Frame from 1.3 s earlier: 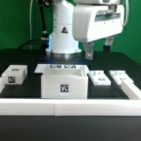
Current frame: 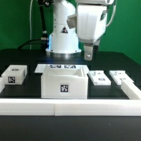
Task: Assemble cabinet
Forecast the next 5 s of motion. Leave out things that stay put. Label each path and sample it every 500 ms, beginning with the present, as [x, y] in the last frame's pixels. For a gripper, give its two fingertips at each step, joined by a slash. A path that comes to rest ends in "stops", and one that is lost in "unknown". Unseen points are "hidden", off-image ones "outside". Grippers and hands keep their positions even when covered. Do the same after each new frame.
white cabinet body: [65, 82] [65, 82] [65, 82] [65, 82] [65, 82] [65, 82] [65, 81] [66, 80] [63, 80] [65, 83] [77, 85]
gripper: [89, 59]/[94, 53] [88, 60]/[90, 53] [81, 63]/[81, 56] [77, 65]/[77, 58] [72, 67]/[72, 61] [74, 75]/[73, 67] [74, 79]/[74, 70] [73, 75]/[73, 74] [73, 74]/[73, 74] [75, 76]/[75, 76] [95, 82]/[94, 82]

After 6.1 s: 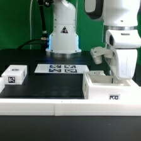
gripper: [115, 85]/[115, 84] [116, 85]/[115, 84] [118, 89]/[112, 80] [117, 87]/[111, 77] [121, 69]/[116, 63] [120, 69]/[115, 63] [126, 69]/[121, 63] [127, 77]/[122, 71] [125, 77]/[122, 72] [122, 76]/[122, 75] [122, 75]/[121, 75]

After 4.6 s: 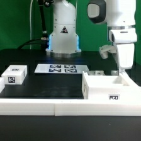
white cabinet door with handle: [122, 77] [121, 74] [113, 67] [112, 68] [111, 68] [111, 68] [111, 69] [111, 70] [111, 71] [111, 71] [112, 72]
gripper: [122, 76]/[122, 75] [121, 74]/[121, 73] [114, 65]/[114, 64] [112, 66]/[112, 66] [110, 66]/[110, 66] [111, 66]/[110, 66] [111, 66]/[111, 66] [111, 69]/[111, 69] stops

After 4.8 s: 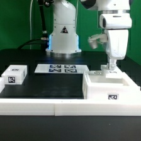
white cabinet door with handle: [112, 71] [113, 73] [115, 75] [118, 78] [119, 80] stops
gripper: [112, 69]/[112, 69] [113, 70]/[112, 69] [116, 75]/[116, 75] [119, 79]/[118, 78] [118, 79]/[117, 78] [119, 83]/[116, 75] [119, 83]/[115, 73] [111, 64]/[108, 57] [109, 65]/[107, 58] [107, 67]/[104, 61] [104, 71]/[101, 64]

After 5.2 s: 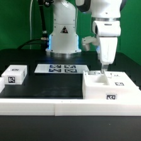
white cabinet body: [109, 88] [109, 88] [109, 88] [109, 88] [109, 88] [109, 88] [109, 88] [109, 88] [109, 88] [111, 89] [112, 89]
white cabinet door with handle: [100, 78] [100, 78] [99, 78] [99, 77] [98, 74] [96, 68] [94, 67] [95, 67] [95, 68] [95, 69] [95, 70]
gripper: [104, 73]/[101, 66] [103, 77]/[100, 69] [101, 75]/[100, 71] [100, 74]/[100, 74] [100, 72]/[99, 71] [99, 63]/[98, 62] [96, 63]/[96, 62] [96, 64]/[96, 63] [97, 64]/[97, 63] [97, 65]/[97, 65] [97, 66]/[97, 65]

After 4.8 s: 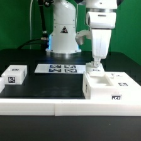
white cabinet door with handle: [95, 70] [95, 70] [95, 71] [95, 71] [98, 75] [98, 77] [100, 79] [101, 80] stops
gripper: [97, 66]/[97, 65] [96, 66]/[96, 66] [96, 67]/[96, 67] [96, 67]/[95, 67] [99, 72]/[99, 71] [99, 72]/[99, 72] [102, 77]/[102, 76] [102, 78]/[102, 77] [104, 79]/[99, 73] [102, 68]/[100, 64] [102, 69]/[105, 65]

